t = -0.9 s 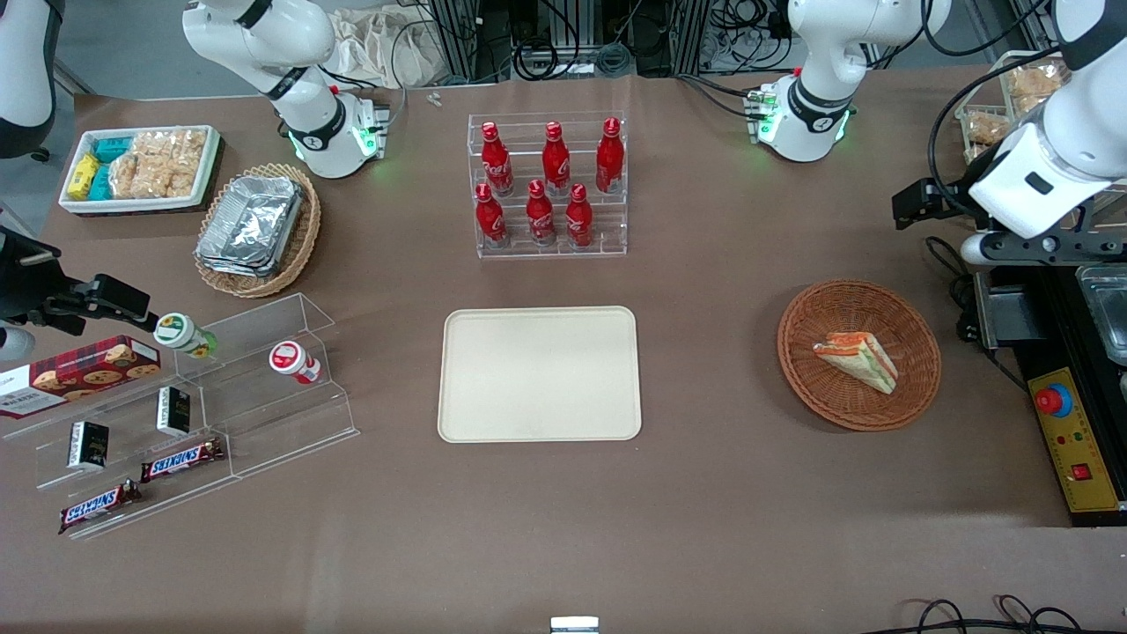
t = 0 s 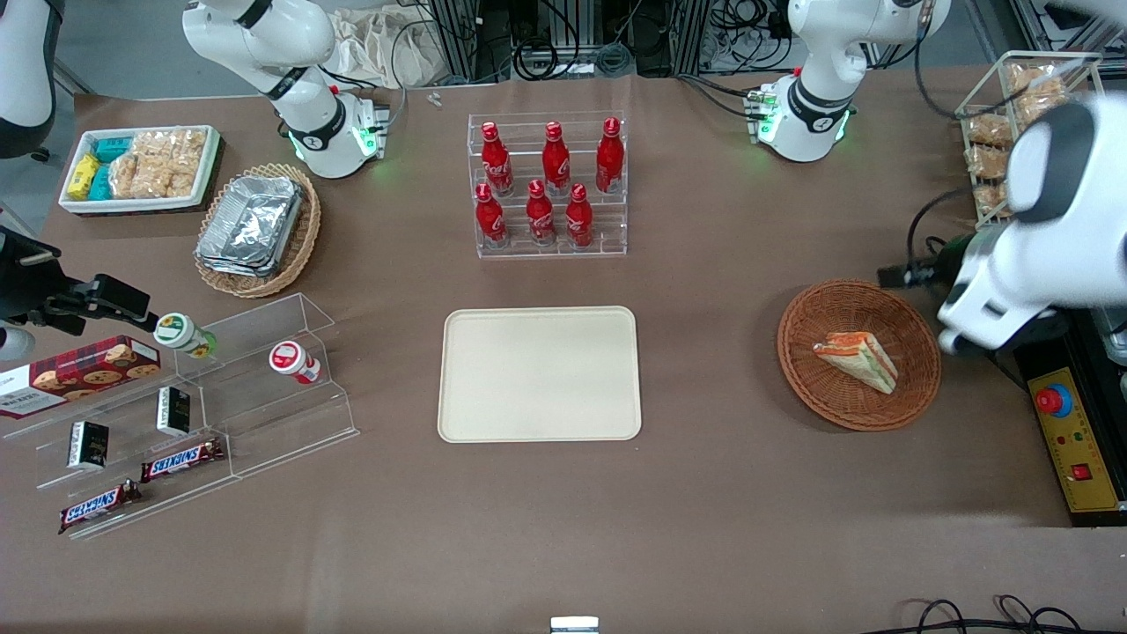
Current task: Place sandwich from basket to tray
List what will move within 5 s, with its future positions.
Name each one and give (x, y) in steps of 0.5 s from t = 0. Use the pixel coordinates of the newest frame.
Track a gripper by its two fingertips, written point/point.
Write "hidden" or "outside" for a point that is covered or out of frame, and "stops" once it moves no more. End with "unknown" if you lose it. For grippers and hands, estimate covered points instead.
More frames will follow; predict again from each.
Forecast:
wrapped triangular sandwich: (859, 359) (859, 359) (859, 359) (858, 354) (861, 344) (865, 334) (840, 319) (720, 338) (613, 383) (615, 393) (615, 393)
right gripper: (947, 328)/(956, 345) (864, 343)/(857, 361) (863, 350)/(847, 375) (866, 345)/(850, 372) (870, 334)/(856, 360) (873, 323)/(862, 349) (846, 305)/(837, 331) (718, 331)/(722, 346) (600, 392)/(625, 392) (600, 401)/(627, 401) (595, 396)/(636, 396)

